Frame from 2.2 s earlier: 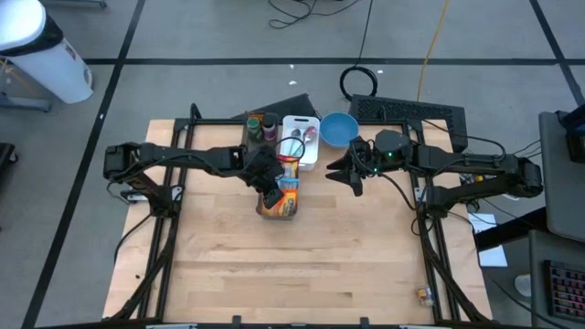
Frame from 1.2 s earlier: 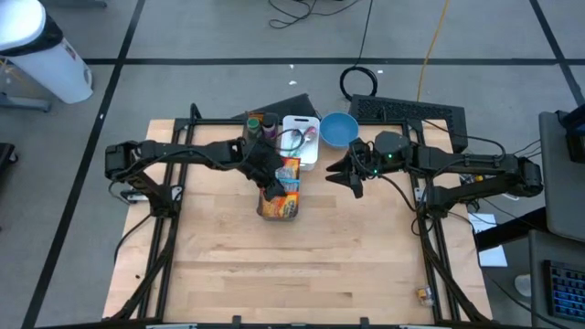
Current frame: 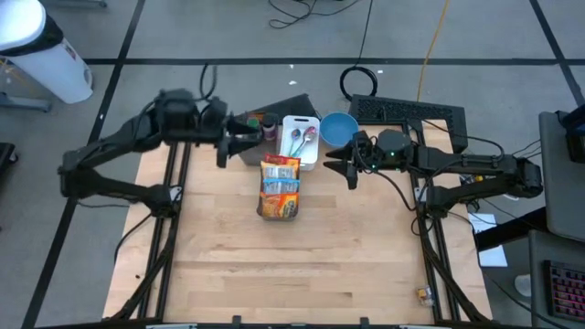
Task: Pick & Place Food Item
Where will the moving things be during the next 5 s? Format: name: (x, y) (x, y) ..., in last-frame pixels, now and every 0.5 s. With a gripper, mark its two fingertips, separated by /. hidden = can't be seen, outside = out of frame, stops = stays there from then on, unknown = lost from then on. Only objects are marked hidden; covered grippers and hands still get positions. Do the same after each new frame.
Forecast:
robot's left gripper: (261, 128)/(262, 140) (258, 145)/(256, 154) (281, 139)/(279, 147) (293, 129)/(295, 139) (317, 150)/(322, 161) (321, 171)/(324, 185) (319, 169)/(323, 183) (314, 172)/(320, 184) (313, 175)/(319, 187) stops
robot's right gripper: (323, 163)/(325, 156) (323, 157)/(325, 149) (333, 174)/(333, 165) (388, 209)/(383, 198) (415, 225)/(406, 216) (408, 261)/(399, 252) (430, 294)/(418, 288) (419, 309)/(407, 304) (422, 311)/(410, 306) (429, 305)/(421, 302) (435, 303)/(433, 302)

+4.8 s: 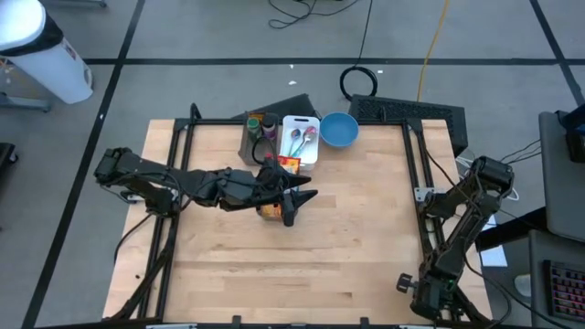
small spice jar: hidden (409, 280) (395, 285) (354, 304) (345, 313) (345, 313) (344, 313) (342, 313) (343, 313) (344, 313) hidden
robot's left gripper: (313, 179)/(319, 191) (313, 179)/(319, 191) (313, 179)/(319, 191) (312, 181)/(318, 193) (307, 203)/(313, 214) (302, 224)/(307, 236) (307, 255)/(309, 269) (307, 259)/(309, 273) (322, 264)/(326, 280) (313, 261)/(319, 275) (312, 256)/(318, 271)
robot's right gripper: (436, 308)/(432, 306) (423, 289)/(422, 288) (409, 276)/(408, 275) (391, 289)/(390, 288) (376, 271)/(375, 270) (356, 266)/(352, 255) (344, 271)/(336, 252) (363, 300)/(350, 283) (373, 313)/(357, 300) (358, 320)/(342, 314) (358, 315)/(342, 313)

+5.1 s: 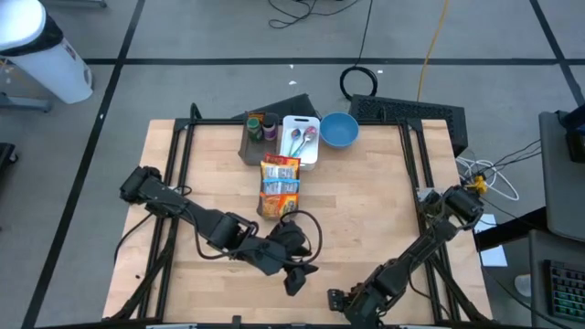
small spice jar: hidden hidden hidden hidden hidden (317, 253) (306, 215) (300, 184) (305, 182) (310, 176) (309, 174)
robot's left gripper: (313, 255)/(319, 270) (313, 253)/(320, 268) (314, 251)/(321, 265) (314, 251)/(321, 265) (311, 253)/(318, 267) (283, 243)/(290, 257) (256, 215)/(263, 228) (269, 176)/(280, 180) (292, 174)/(303, 177) (300, 169)/(310, 171) (304, 171)/(314, 173)
robot's right gripper: (355, 311)/(340, 310) (351, 309)/(336, 307) (356, 307)/(343, 306) (351, 300)/(339, 296) (346, 289)/(335, 284) (335, 275)/(325, 267) (308, 223)/(305, 210) (298, 192)/(299, 179) (306, 190)/(307, 176) (309, 184)/(310, 171) (308, 181)/(309, 167)

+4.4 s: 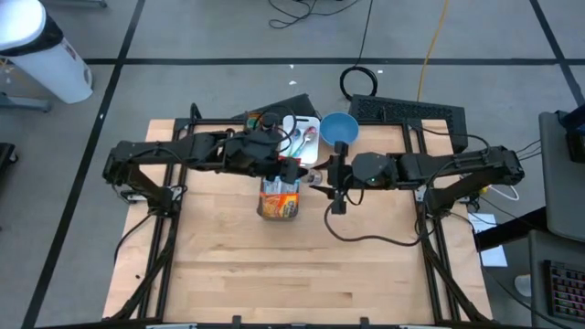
small spice jar: (310, 176) (309, 174) (309, 172) (307, 169) (304, 166) (300, 162) (280, 152) (255, 139) (255, 136) stops
robot's left gripper: (297, 169)/(308, 171) (303, 172)/(314, 175) (304, 170)/(313, 172) (304, 170)/(312, 172) (305, 170)/(312, 173) (302, 167)/(309, 171) (276, 147)/(284, 151) (247, 137)/(256, 141) (237, 120)/(247, 122) (242, 129)/(253, 131) (248, 133)/(257, 137)
robot's right gripper: (310, 185)/(311, 171) (308, 183)/(309, 169) (308, 180)/(309, 166) (308, 181)/(309, 166) (307, 182)/(309, 165) (311, 180)/(314, 157) (326, 159)/(332, 138) (335, 164)/(341, 145) (348, 157)/(354, 139) (355, 147)/(359, 131) (351, 140)/(356, 126)

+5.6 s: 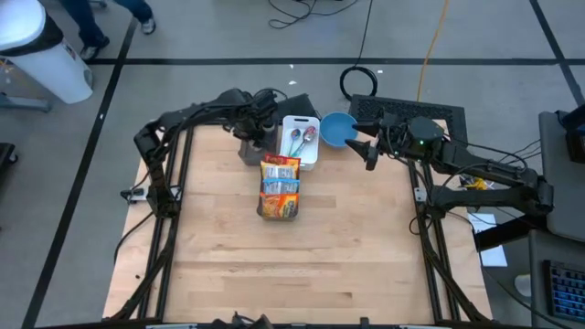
robot's left gripper: (248, 142)/(257, 146) (251, 148)/(260, 151) (250, 150)/(259, 152) (255, 148)/(264, 150) (254, 147)/(263, 149) (254, 148)/(263, 150) (252, 148)/(265, 150) (252, 145)/(265, 148) (249, 131)/(262, 133) (257, 99)/(261, 100) (251, 101)/(252, 102)
robot's right gripper: (345, 140)/(351, 127) (345, 140)/(351, 127) (344, 140)/(351, 127) (342, 141)/(348, 128) (338, 140)/(345, 128) (338, 139)/(344, 127) (338, 139)/(344, 127) (338, 139)/(344, 127) (338, 139)/(344, 127) (348, 126)/(354, 115) (383, 114)/(383, 114)

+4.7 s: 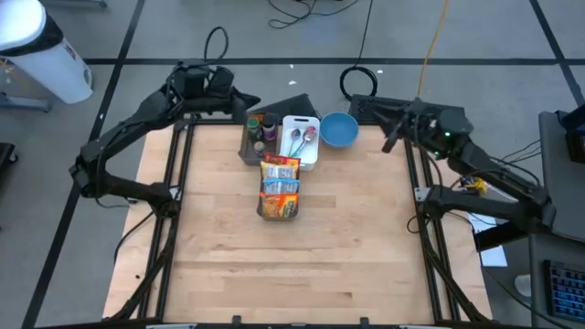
robot's left gripper: (260, 98)/(261, 99) (241, 108)/(241, 108) (223, 122)/(223, 123) (210, 131)/(210, 131) (208, 138)/(208, 138) (209, 140)/(210, 140) (200, 136)/(201, 137) (199, 136)/(200, 137) (208, 146)/(208, 146) (218, 150)/(218, 151) (223, 157)/(224, 158)
robot's right gripper: (367, 114)/(371, 108) (387, 121)/(387, 121) (409, 116)/(409, 116) (396, 122)/(396, 122) (392, 123)/(392, 123) (391, 123)/(391, 123) (390, 125)/(390, 125) (385, 127)/(385, 127) (378, 128)/(378, 128) (367, 122)/(367, 122) (364, 123)/(364, 123)

